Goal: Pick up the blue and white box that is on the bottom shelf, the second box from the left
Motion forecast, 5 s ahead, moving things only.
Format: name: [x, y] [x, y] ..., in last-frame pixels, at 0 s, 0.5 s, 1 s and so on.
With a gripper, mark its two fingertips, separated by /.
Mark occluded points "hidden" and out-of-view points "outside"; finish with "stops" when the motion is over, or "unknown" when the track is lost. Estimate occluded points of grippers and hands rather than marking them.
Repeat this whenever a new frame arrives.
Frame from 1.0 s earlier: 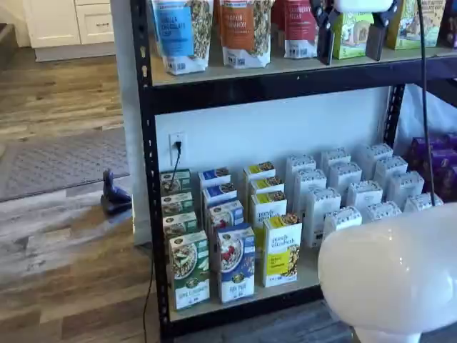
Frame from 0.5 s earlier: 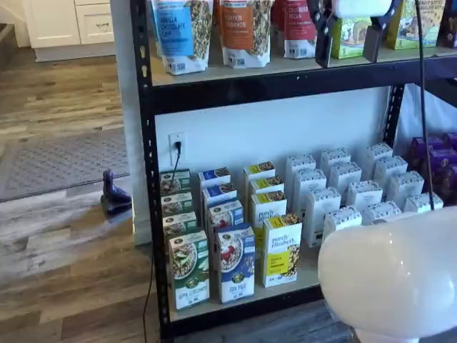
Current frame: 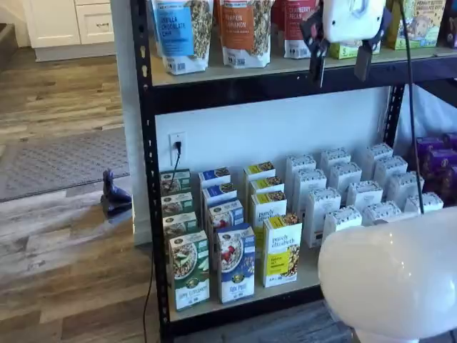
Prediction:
white gripper with black fingers: [317, 86]/[361, 81] [304, 124]/[346, 117] [291, 160]/[332, 153] [277, 193]/[316, 186] [262, 226]/[300, 219] [249, 239]/[285, 232] [238, 248]/[273, 240] [233, 252]/[266, 243] [233, 248]/[265, 240] [232, 245]/[263, 238] [232, 243]/[262, 236]

